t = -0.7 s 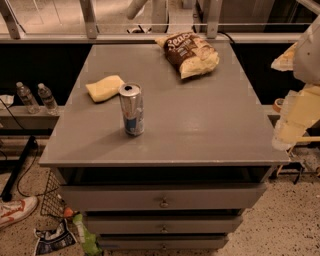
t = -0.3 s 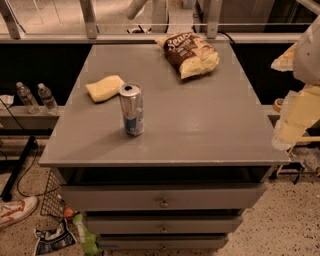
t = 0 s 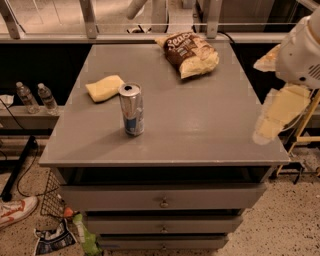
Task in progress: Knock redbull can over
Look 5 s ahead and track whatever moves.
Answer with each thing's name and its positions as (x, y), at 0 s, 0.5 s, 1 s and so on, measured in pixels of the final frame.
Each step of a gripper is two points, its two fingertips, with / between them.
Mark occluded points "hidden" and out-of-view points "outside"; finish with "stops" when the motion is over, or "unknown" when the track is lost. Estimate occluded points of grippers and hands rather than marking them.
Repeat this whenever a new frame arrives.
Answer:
silver and blue Red Bull can: (132, 109) (132, 109) (132, 109) (132, 109) (132, 109) (132, 109) (130, 110) (129, 108) (135, 102) (136, 112) (134, 122)
robot gripper with yellow fingers: (258, 140)/(255, 66) (214, 135)/(216, 70) (183, 133)/(186, 74) (160, 134)/(161, 77) (146, 135)/(143, 79) (133, 127)/(133, 87) (124, 118)/(125, 93) (121, 111)/(123, 96) (126, 107)/(126, 94) (125, 121)/(125, 107) (123, 137)/(122, 120)

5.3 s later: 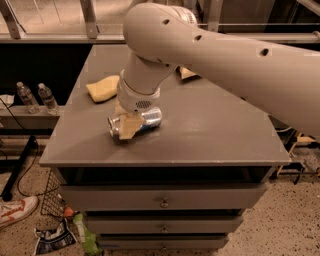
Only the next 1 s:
robot gripper with yellow fingers: (125, 137)/(122, 120) (127, 141)/(122, 114) (133, 152)/(118, 97)

